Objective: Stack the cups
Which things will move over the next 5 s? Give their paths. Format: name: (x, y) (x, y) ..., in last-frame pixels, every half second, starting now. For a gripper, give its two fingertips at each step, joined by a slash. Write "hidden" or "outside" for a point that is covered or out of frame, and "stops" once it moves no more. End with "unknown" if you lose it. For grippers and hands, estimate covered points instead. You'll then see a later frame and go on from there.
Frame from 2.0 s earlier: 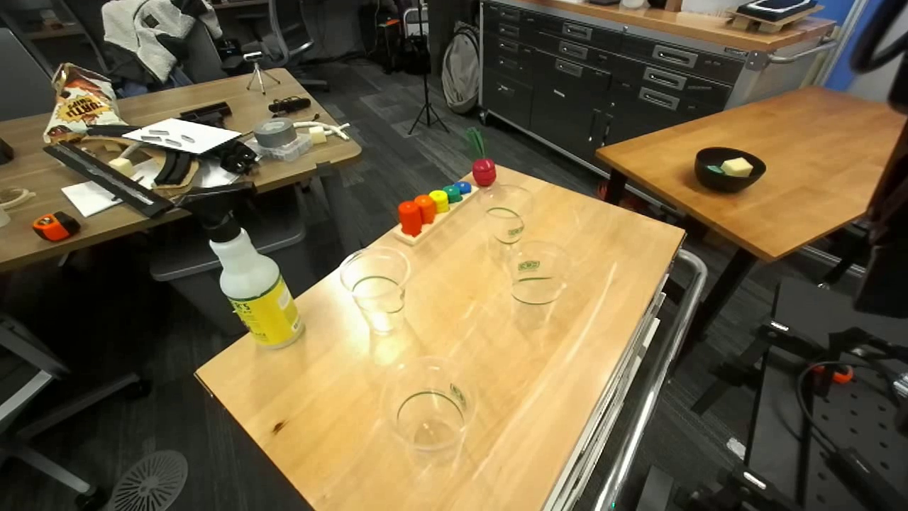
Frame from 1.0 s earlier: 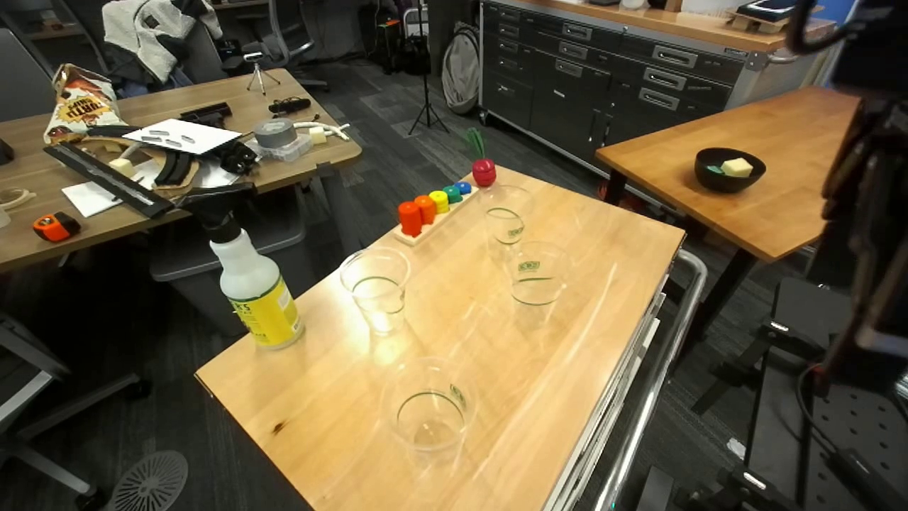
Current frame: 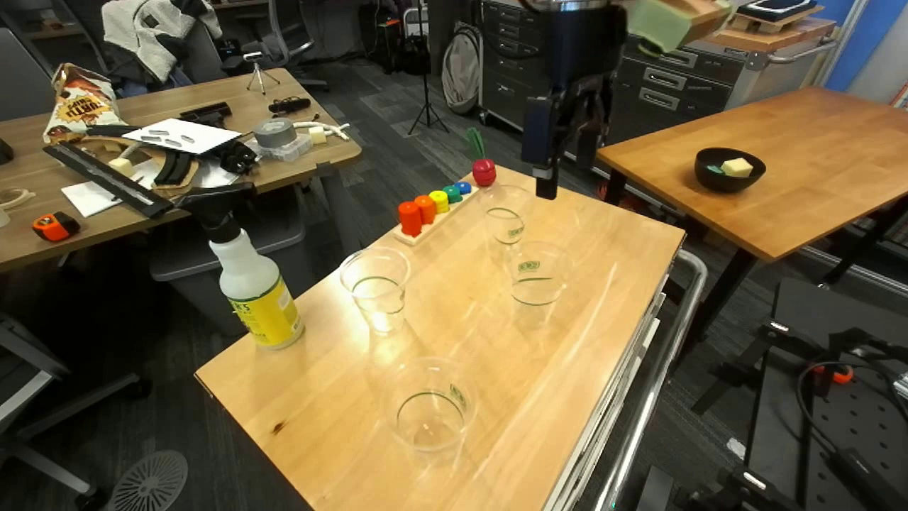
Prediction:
clear plastic cup: (504, 224) (504, 224) (504, 224) (504, 224) (505, 225) (507, 226) (510, 223) (523, 193) (537, 178) (549, 205) (556, 229)
gripper: (585, 169)/(550, 199) (554, 163)/(516, 185) (566, 164)/(529, 183) (565, 191)/(528, 209) (548, 195)/(518, 206) (539, 218)/(532, 221) (532, 215)/(529, 216) (540, 196)/(537, 197) (578, 153)/(574, 154) (608, 182)/(605, 183) (577, 218)/(574, 219)

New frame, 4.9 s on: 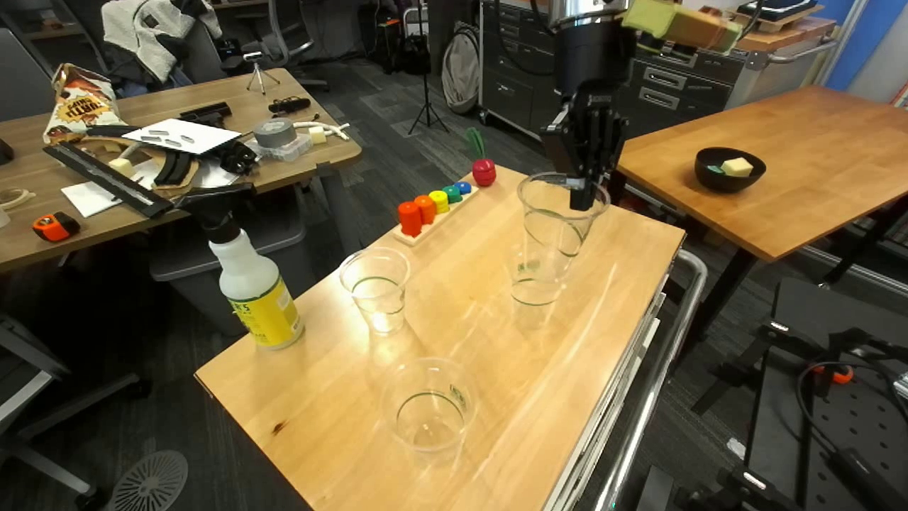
clear plastic cup: (558, 224) (550, 242) (538, 271) (541, 275) (542, 275) (542, 275) (544, 275) (524, 260) (489, 234) (454, 208) (424, 212)
clear plastic cup: (535, 284) (535, 284) (535, 284) (539, 282) (541, 281) (541, 281) (542, 281) (523, 266) (488, 240) (454, 215) (425, 219)
gripper: (585, 211)/(582, 212) (573, 230)/(571, 231) (579, 231)/(570, 235) (594, 223)/(563, 238) (600, 228)/(563, 249) (590, 243)/(554, 264) (573, 259)/(558, 268) (565, 264)/(563, 266) (564, 265)/(561, 266) (500, 206)/(497, 208) (422, 186)/(418, 187)

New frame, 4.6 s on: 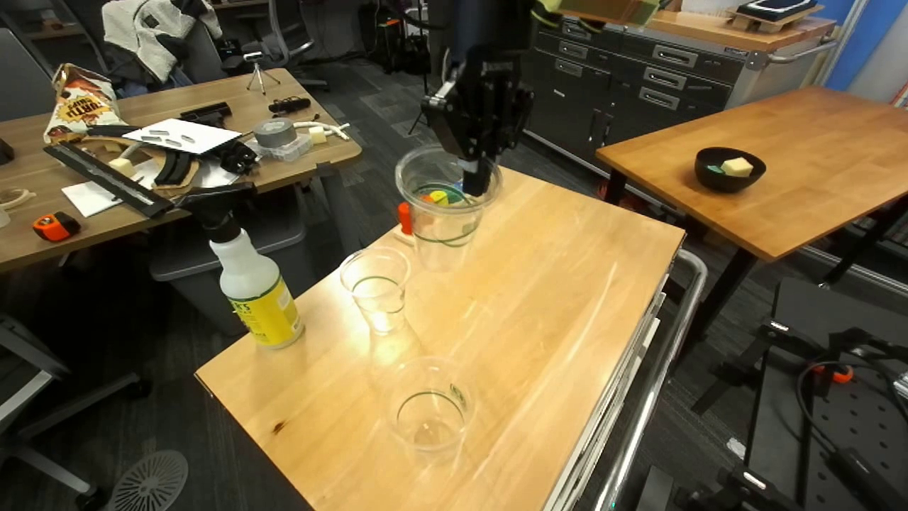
clear plastic cup: (447, 203) (419, 214) (391, 225) (370, 238) (365, 254) (361, 270) (364, 276) (370, 276) (377, 277) stops
clear plastic cup: (447, 210) (419, 221) (392, 231) (372, 244) (367, 259) (363, 274) (366, 280) (372, 281) (379, 282) stops
gripper: (481, 195)/(477, 197) (413, 190)/(409, 192) (392, 210)/(388, 211) (410, 225)/(406, 227) (423, 238)/(404, 248) (419, 228)/(371, 253) (429, 219)/(380, 246) (440, 218)/(393, 243) (440, 233)/(394, 258) (428, 253)/(397, 271) (412, 270)/(407, 273)

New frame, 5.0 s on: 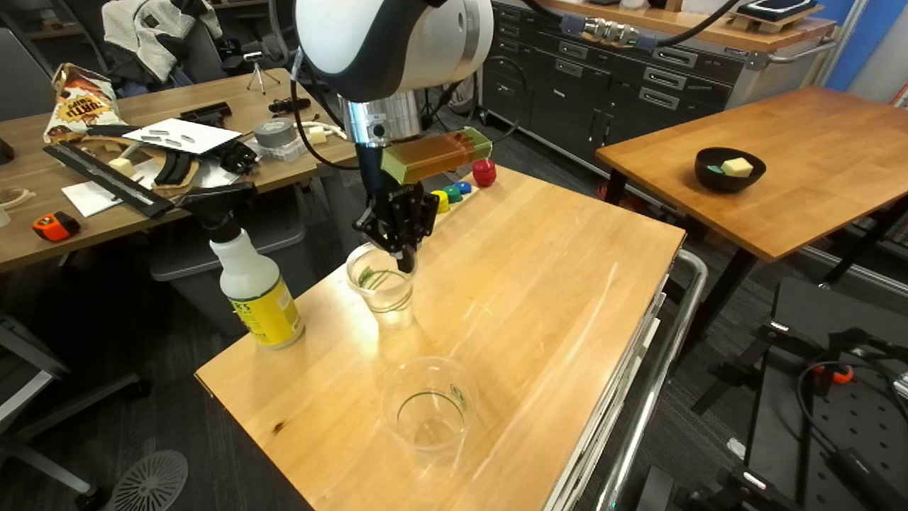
clear plastic cup: (383, 281) (367, 250) (403, 222) (471, 288) (479, 333) (453, 350) (430, 359) (442, 375) (439, 386) (437, 392) (436, 397)
clear plastic cup: (384, 287) (369, 256) (405, 228) (471, 295) (479, 340) (453, 357) (430, 366) (442, 381) (439, 392) (437, 398) (436, 403)
clear plastic cup: (384, 292) (370, 262) (406, 235) (472, 304) (479, 348) (453, 364) (430, 373) (442, 388) (439, 399) (437, 404) (436, 409)
gripper: (412, 270)/(407, 273) (399, 246)/(395, 247) (426, 191)/(421, 193) (515, 258)/(511, 262) (512, 322)/(509, 326) (485, 327)/(482, 331) (460, 333)/(456, 337) (470, 352)/(467, 356) (469, 362)/(466, 367) (479, 344)/(454, 380) (512, 308)/(475, 361)

